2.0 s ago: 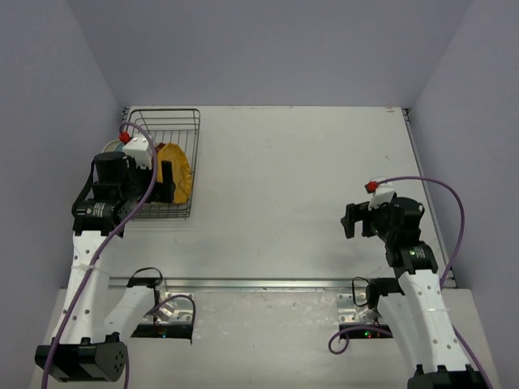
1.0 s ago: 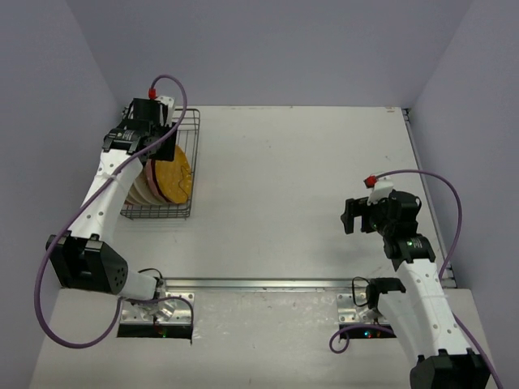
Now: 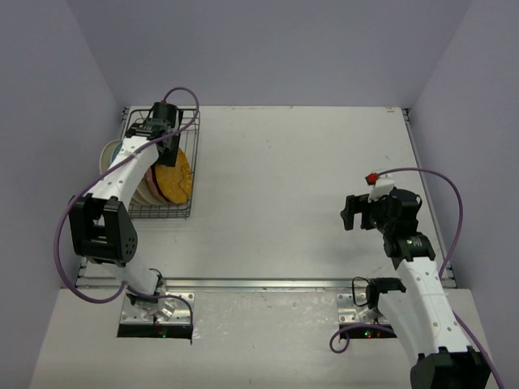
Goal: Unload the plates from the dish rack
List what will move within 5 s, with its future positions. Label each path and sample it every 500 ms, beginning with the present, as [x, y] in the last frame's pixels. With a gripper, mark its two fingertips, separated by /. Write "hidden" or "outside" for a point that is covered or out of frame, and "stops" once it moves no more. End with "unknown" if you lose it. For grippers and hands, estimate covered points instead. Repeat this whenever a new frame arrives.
yellow dotted plate: [174, 173] [175, 173] [175, 170] [163, 154] [160, 133] [185, 140] [226, 169] [236, 176] [240, 171] [284, 151] [332, 139]
robot's left gripper: [156, 162]/[165, 164] [162, 164]/[170, 165] [167, 170]/[172, 170] [157, 159]/[162, 159] [144, 131]/[149, 132] [195, 137]/[198, 138] [222, 163]/[224, 164] [227, 167]/[229, 168] [229, 168]/[232, 169] [188, 147]/[205, 143] [157, 134]/[183, 129]
robot's right gripper: [341, 212]/[368, 207] [342, 212]/[368, 206] [342, 212]/[369, 206] [341, 213]/[368, 207] [340, 214]/[366, 208] [321, 195]/[340, 189] [277, 169]/[287, 163] [261, 176]/[267, 175] [262, 172]/[263, 173] [316, 153]/[318, 155] [349, 149]/[351, 151]

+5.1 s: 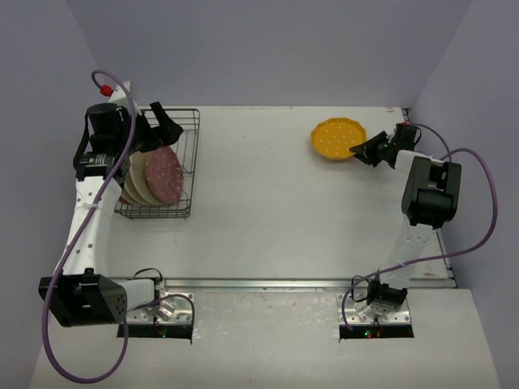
pink dotted plate: [165, 174] [165, 174] [165, 174] [165, 174] [166, 173] [160, 156] [176, 143] [225, 158] [255, 156] [291, 138] [337, 131]
robot's left gripper: [156, 134]/[182, 129] [142, 137]/[171, 130] [136, 146]/[166, 139] [145, 160]/[164, 160] [157, 175]/[166, 175] [156, 173]/[161, 173] [154, 130]/[159, 131] [212, 160]/[214, 160] [221, 164]/[223, 165] [183, 133]/[205, 132] [171, 130]/[196, 128]
robot's right gripper: [351, 149]/[352, 151] [354, 149]/[355, 152] [360, 148]/[368, 160] [360, 126]/[381, 137] [350, 139]/[373, 144] [336, 148]/[358, 149] [320, 152]/[339, 149] [272, 171]/[279, 164] [259, 173]/[259, 172] [316, 146]/[317, 148] [348, 143]/[349, 146]

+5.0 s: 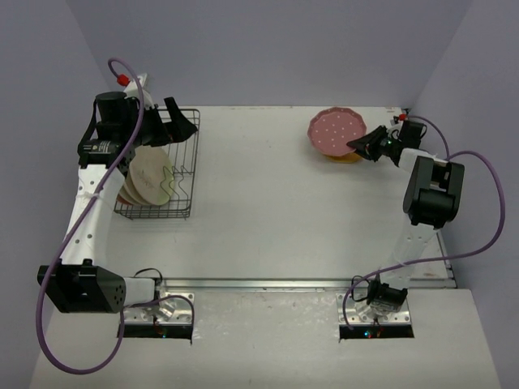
pink dotted plate: [337, 131] [340, 133] [345, 138] stops
cream and green plate: [152, 173] [152, 173] [152, 173] [152, 173] [152, 173] [153, 173] [157, 171] [163, 151] [170, 114] [213, 155] [229, 173]
robot's left gripper: [171, 130]/[196, 128] [169, 135]/[195, 134] [166, 136]/[192, 134] [141, 137]/[172, 133] [130, 157]/[154, 158] [133, 167]/[155, 169] [152, 172]/[158, 172] [154, 168]/[156, 169] [158, 115]/[160, 115] [206, 158]/[207, 159] [221, 175]/[221, 175]
robot's right gripper: [348, 143]/[349, 146] [351, 144]/[352, 147] [353, 142]/[357, 151] [355, 138]/[371, 152] [342, 144]/[365, 149] [331, 153]/[354, 154] [322, 164]/[343, 162] [317, 168]/[335, 167] [310, 164]/[322, 160] [275, 178]/[281, 167] [253, 174]/[254, 173]

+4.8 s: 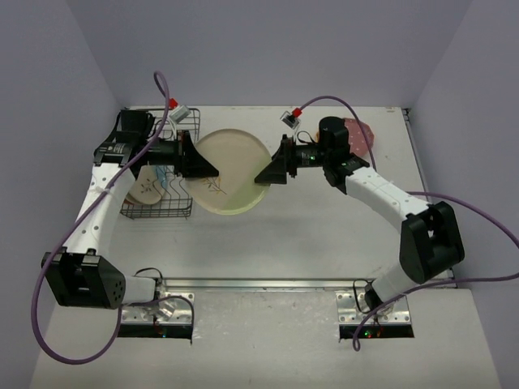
cream and green plate: [228, 172] [254, 174] [319, 177] [343, 188] [345, 192] [347, 196] [349, 201] stops
cream and blue plate: [144, 173] [144, 173] [144, 173] [144, 173] [144, 173] [144, 173] [144, 173] [144, 173] [144, 173] [147, 172] [150, 132]
robot's left gripper: [219, 171]/[219, 172] [218, 169]/[223, 175] [193, 150]/[212, 154] [191, 149]/[211, 153] [188, 149]/[209, 152] [185, 148]/[207, 151] [147, 141]/[177, 142] [118, 149]/[146, 150] [125, 163]/[148, 164] [143, 165]/[145, 165] [131, 128]/[133, 128]
robot's right gripper: [255, 179]/[259, 172] [259, 176]/[260, 176] [336, 183]/[337, 184] [360, 195]/[361, 196] [363, 197]/[364, 199] [370, 206]/[378, 213] [382, 196]/[398, 202] [351, 162]/[375, 155] [341, 171]/[365, 162] [336, 174]/[359, 166] [329, 169]/[349, 162]

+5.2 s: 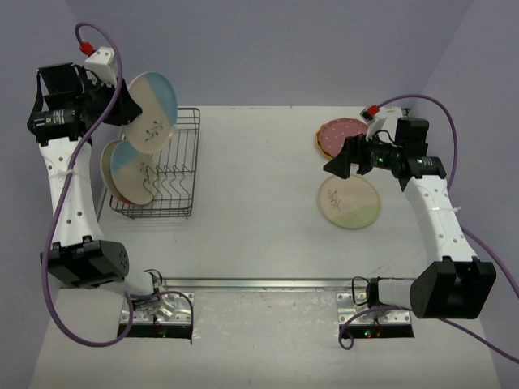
cream and blue plate: [150, 113] [224, 186] [236, 195] [252, 189] [347, 165] [350, 185] [350, 194] [349, 198] stops
robot's left gripper: [140, 109]/[142, 110] [221, 175]/[221, 176] [226, 179]/[226, 180] [219, 165]/[228, 172] [192, 148]/[209, 150] [192, 149]/[208, 151] [192, 149]/[209, 151] [193, 149]/[209, 151] [191, 149]/[208, 151] [144, 136]/[170, 136] [109, 158]/[130, 158]
robot's right gripper: [325, 167]/[342, 160] [288, 176]/[295, 166] [265, 189]/[267, 183] [275, 185]/[275, 185] [365, 173]/[366, 174] [369, 188]/[370, 189] [369, 197]/[370, 198] [374, 204]/[379, 206] [379, 201]/[390, 204] [374, 190]/[393, 191] [351, 178]/[374, 170]

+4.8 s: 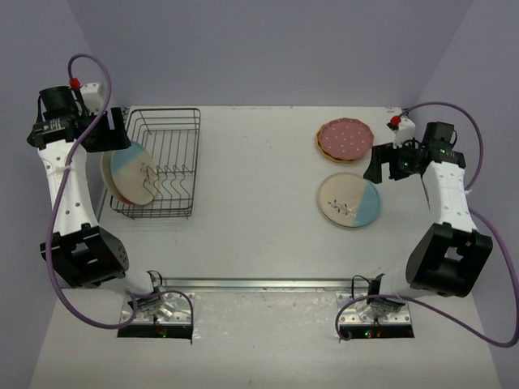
cream and blue plate: [135, 173] [135, 173] [135, 173] [138, 167] [131, 137] [194, 161] [232, 193] [248, 196] [268, 190] [326, 189] [352, 191]
robot's left gripper: [107, 144]/[130, 143] [109, 161]/[129, 161] [116, 167]/[131, 166] [132, 165]/[134, 165] [121, 136]/[124, 136] [181, 142]/[183, 143] [230, 183]/[230, 184] [232, 183]/[233, 183] [225, 171]/[237, 180] [197, 154]/[216, 159] [192, 151]/[213, 156]
robot's right gripper: [365, 175]/[388, 170] [344, 190]/[366, 183] [345, 187]/[367, 179] [344, 187]/[365, 180] [343, 186]/[364, 179] [327, 177]/[340, 172] [279, 198]/[283, 188] [268, 202]/[268, 201] [298, 194]/[298, 194] [356, 197]/[356, 198] [380, 202]/[380, 203]

